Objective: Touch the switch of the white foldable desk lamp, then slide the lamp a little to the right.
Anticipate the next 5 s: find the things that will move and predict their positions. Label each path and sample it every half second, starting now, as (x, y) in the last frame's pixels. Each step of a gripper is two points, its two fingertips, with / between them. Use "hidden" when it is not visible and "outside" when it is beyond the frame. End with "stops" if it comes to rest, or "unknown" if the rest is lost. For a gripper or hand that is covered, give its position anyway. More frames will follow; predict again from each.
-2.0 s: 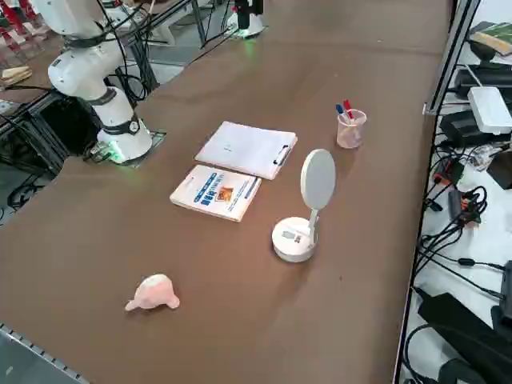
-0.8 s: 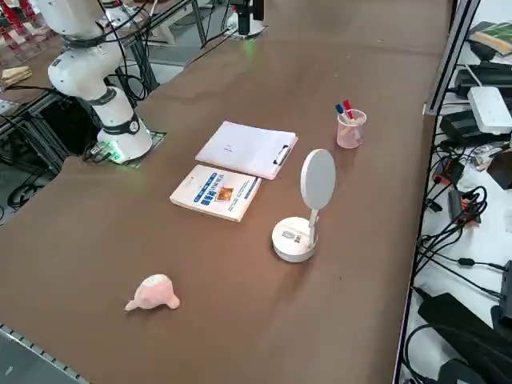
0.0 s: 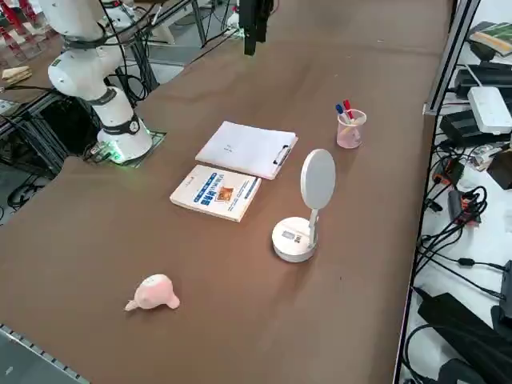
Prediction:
gripper: (249, 54)/(260, 43) (257, 76)/(268, 63) (270, 115)/(281, 103) (276, 147)/(285, 136) (281, 167)/(286, 158) (285, 195)/(288, 183) (291, 210)/(293, 196) (293, 220)/(294, 206) (295, 221)/(295, 206) stops

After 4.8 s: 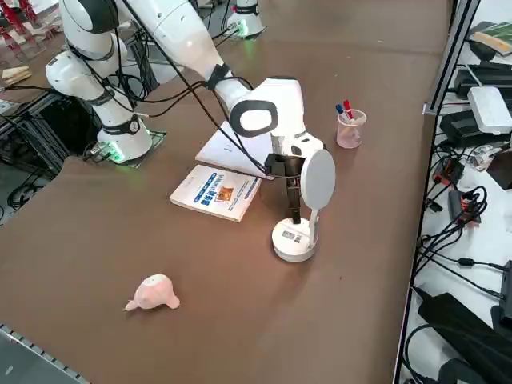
gripper: (297, 223)/(297, 208) (297, 223)/(297, 208) (300, 222)/(299, 207) (303, 224)/(302, 209) (303, 224)/(302, 209) (305, 224)/(302, 209) (309, 209)/(305, 197) (322, 182)/(310, 176) (339, 158)/(313, 159) (344, 163)/(310, 165) (342, 170)/(306, 170)

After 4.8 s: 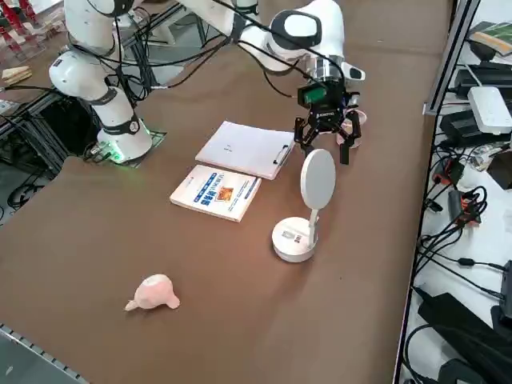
white foldable desk lamp: (306, 208) (306, 208) (306, 208) (306, 208) (306, 208) (306, 208) (305, 209) (304, 210) (302, 210) (304, 209) (296, 204)
gripper: (345, 165)/(310, 166) (340, 177)/(304, 175) (343, 188)/(307, 184) (343, 202)/(307, 197) (341, 207)/(305, 201) (336, 215)/(300, 208) (333, 219)/(298, 212) (325, 225)/(300, 220) (315, 226)/(309, 224) (317, 225)/(311, 223) (314, 220)/(308, 218)

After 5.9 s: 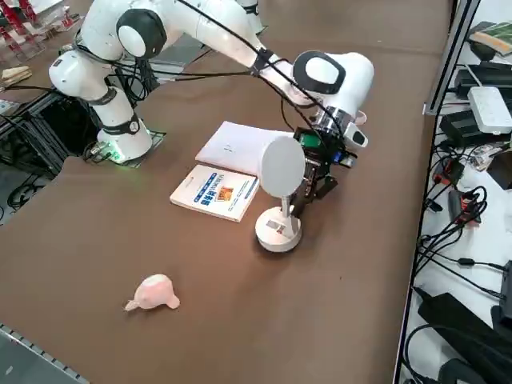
white foldable desk lamp: (281, 194) (276, 192) (272, 191) (268, 190) (265, 191) (266, 194) (270, 197) (274, 201) stops
gripper: (292, 216)/(287, 213) (285, 212)/(280, 209) (283, 212)/(279, 210) (282, 214)/(278, 211) (276, 215)/(272, 212) (276, 216)/(273, 213) (284, 219)/(276, 213) (287, 220)/(278, 213) (286, 220)/(280, 215) (287, 220)/(280, 214) (296, 209)/(286, 203)

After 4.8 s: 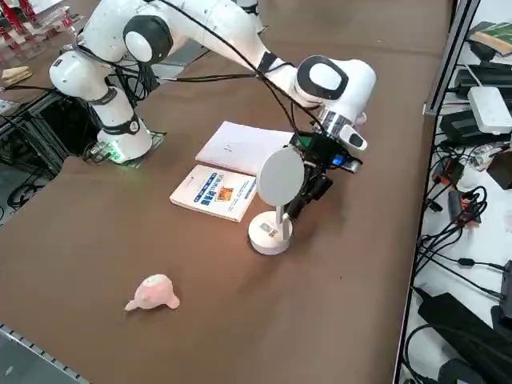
gripper: (291, 216)/(282, 210) (306, 195)/(294, 190) (324, 132)/(307, 127) (308, 76)/(292, 67) (286, 39)/(277, 28) (257, 21)/(260, 8) (245, 19)/(255, 6) (255, 20)/(267, 7) (262, 29)/(274, 15) (255, 33)/(272, 19) (255, 33)/(274, 17)

